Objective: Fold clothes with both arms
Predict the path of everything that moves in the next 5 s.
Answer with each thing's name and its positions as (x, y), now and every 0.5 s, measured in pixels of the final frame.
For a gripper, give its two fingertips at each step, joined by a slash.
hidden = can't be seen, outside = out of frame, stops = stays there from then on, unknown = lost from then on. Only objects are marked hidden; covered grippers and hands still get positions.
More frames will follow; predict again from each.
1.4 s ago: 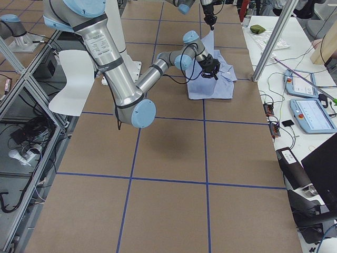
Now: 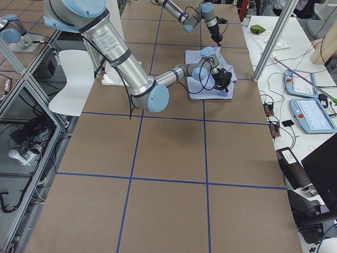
light blue shirt: (210, 75) (210, 75) (210, 74) (210, 74) (210, 74) (210, 74) (210, 74) (209, 75) (194, 80) (180, 85) (174, 87)
robot's left gripper: (219, 47)/(219, 47) (218, 47)/(220, 48) (217, 45)/(221, 46) (216, 42)/(220, 43) (216, 41)/(220, 42) (215, 41)/(219, 42) (215, 41)/(219, 42) (215, 41)/(219, 42) (215, 40)/(218, 41) (209, 38)/(212, 38) (193, 40)/(198, 39)
robot's right gripper: (227, 92)/(227, 92) (229, 92)/(228, 92) (229, 84)/(223, 89) (207, 88)/(201, 94) (198, 93)/(191, 99) (196, 94)/(189, 100) (194, 95)/(190, 99) (192, 96)/(192, 96) (177, 95)/(177, 95) (142, 86)/(142, 86) (127, 79)/(123, 81)

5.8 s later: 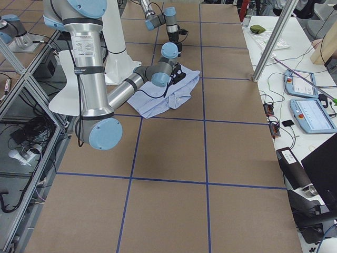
light blue shirt: (164, 90) (165, 90) (165, 90) (170, 87) (178, 82) (186, 79) (189, 77) stops
robot's left gripper: (174, 56)/(179, 57) (172, 60)/(176, 62) (172, 61)/(175, 63) (177, 61)/(177, 61) (197, 53)/(197, 53) (219, 56)/(219, 56) (213, 52)/(217, 53) (202, 41)/(205, 43) (200, 39)/(202, 41) stops
robot's right gripper: (174, 74)/(163, 82) (183, 75)/(172, 83) (186, 75)/(176, 84) (188, 75)/(178, 84) (190, 74)/(179, 83) (191, 74)/(181, 83) (190, 72)/(181, 82) (178, 71)/(173, 80) (166, 74)/(167, 82) (160, 76)/(163, 82) (157, 79)/(161, 84)

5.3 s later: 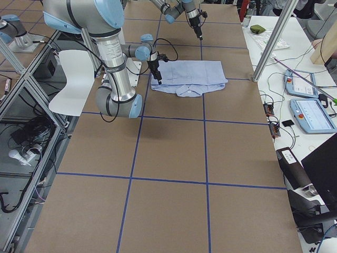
robot's right gripper: (156, 80)/(160, 84) (157, 79)/(161, 84) (159, 81)/(163, 85) (163, 83)/(167, 87) (161, 89)/(165, 94) (158, 91)/(161, 96) (157, 90)/(160, 95) (169, 81)/(172, 86) (180, 79)/(185, 84) (186, 82)/(191, 87) (185, 91)/(191, 96)

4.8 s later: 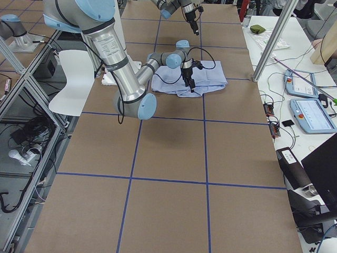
robot's left gripper: (195, 34)/(198, 36) (196, 34)/(198, 35) (195, 34)/(198, 35) (195, 34)/(198, 35) (195, 34)/(198, 35) (196, 33)/(198, 35) (196, 33)/(198, 34) (196, 33)/(198, 34) (195, 32)/(197, 33) (195, 31)/(197, 32) (188, 35)/(193, 34)
robot's right gripper: (187, 87)/(192, 92) (182, 89)/(187, 95) (174, 82)/(171, 89) (170, 81)/(161, 87) (166, 83)/(156, 88) (165, 85)/(155, 90) (163, 86)/(153, 91) (161, 86)/(153, 91) (158, 89)/(157, 89) (158, 87)/(158, 87) (156, 86)/(155, 86)

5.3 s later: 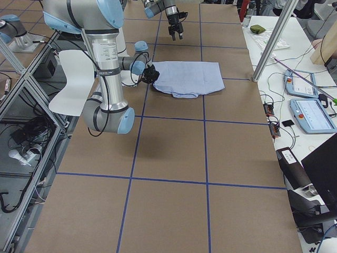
robot's left gripper: (175, 41)/(181, 40) (159, 52)/(166, 52) (153, 57)/(159, 58) (150, 61)/(156, 63) (149, 63)/(153, 64) (149, 63)/(152, 65) (152, 64)/(152, 64) (153, 60)/(153, 60) (152, 51)/(153, 51) (167, 40)/(167, 40) (186, 42)/(186, 42)
robot's right gripper: (154, 86)/(153, 86) (154, 86)/(153, 86) (153, 86)/(153, 86) (153, 86)/(153, 86) (153, 85)/(153, 86) (153, 86)/(153, 86) (153, 85)/(153, 86) (153, 84)/(153, 84) (153, 74)/(152, 74) (166, 69)/(166, 69) (186, 68)/(185, 68)

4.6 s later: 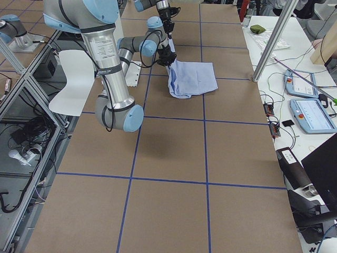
light blue shirt: (190, 76) (193, 76) (195, 77) stops
robot's left gripper: (171, 40)/(171, 40) (189, 43)/(189, 43) (200, 49)/(200, 49) (211, 54)/(213, 55) (214, 49)/(220, 50) (211, 37)/(214, 39) (206, 16)/(204, 20) outside/(199, 2) outside outside outside
robot's right gripper: (171, 68)/(171, 69) (189, 69)/(188, 69) (201, 75)/(201, 75) (215, 81)/(213, 83) (231, 79)/(224, 87) (231, 95)/(226, 106) (226, 121)/(225, 136) (214, 146)/(215, 163) (199, 152)/(198, 170) (190, 157)/(189, 175) (190, 156)/(189, 174)

